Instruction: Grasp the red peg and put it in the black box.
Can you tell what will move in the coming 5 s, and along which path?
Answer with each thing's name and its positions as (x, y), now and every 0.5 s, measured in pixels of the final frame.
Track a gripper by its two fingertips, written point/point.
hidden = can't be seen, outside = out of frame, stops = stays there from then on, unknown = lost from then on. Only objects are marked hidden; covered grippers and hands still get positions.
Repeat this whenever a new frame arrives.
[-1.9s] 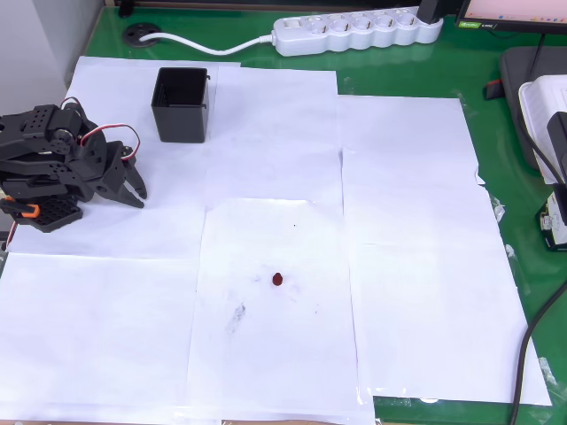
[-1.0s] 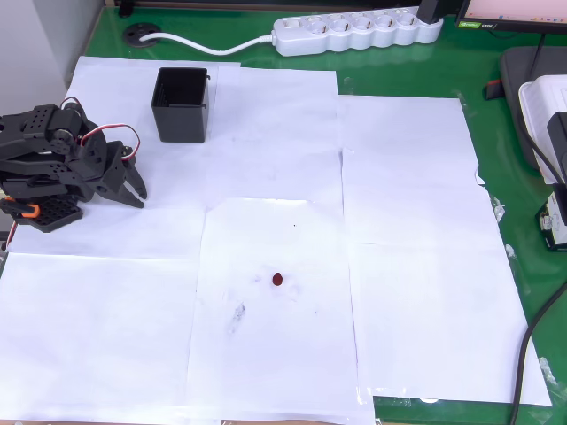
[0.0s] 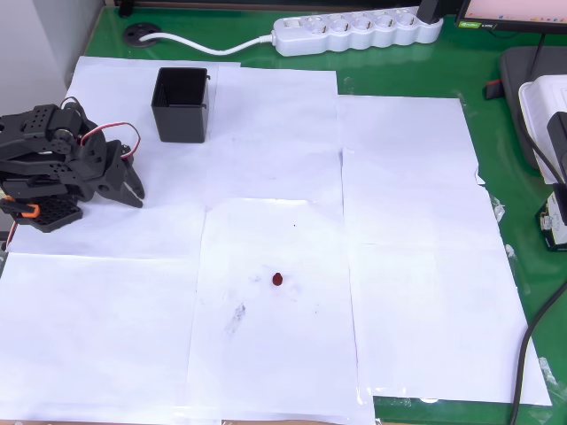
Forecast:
black gripper: (142, 205)/(144, 197) (194, 204)/(197, 195) (210, 231)/(213, 222) (231, 259)/(235, 250) (241, 269)/(245, 260) (249, 283)/(253, 274) (258, 287)/(262, 278) (261, 284)/(269, 267) (268, 282)/(280, 254) (273, 284)/(286, 249) (276, 286)/(288, 250)

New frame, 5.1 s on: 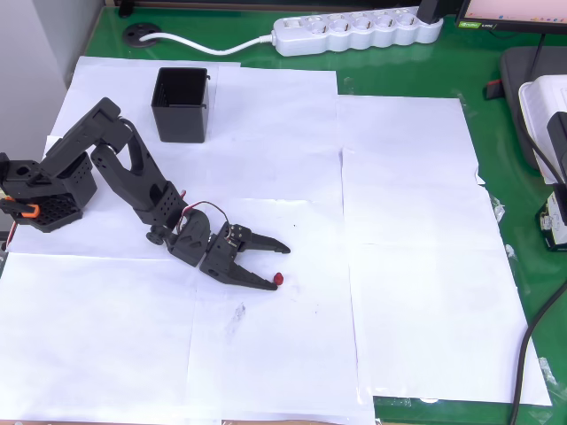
red peg: (278, 279) (278, 279) (278, 279) (281, 274) (298, 259) (333, 50) hidden (181, 48) (175, 77) hidden hidden
black gripper: (276, 287)/(289, 251) (278, 287)/(291, 251) (278, 286)/(290, 257) (281, 282)/(285, 270) (297, 265)/(302, 253) (338, 56)/(336, 46) outside (179, 56)/(181, 46) (170, 86)/(176, 75) (167, 97)/(175, 81) (161, 114)/(169, 98)

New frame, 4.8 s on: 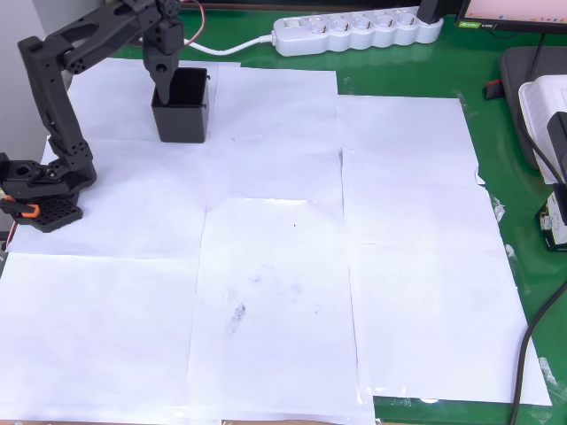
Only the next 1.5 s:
black gripper: (165, 103)/(175, 85) (154, 131)/(161, 117) (144, 160)/(148, 149) (134, 189)/(135, 181)

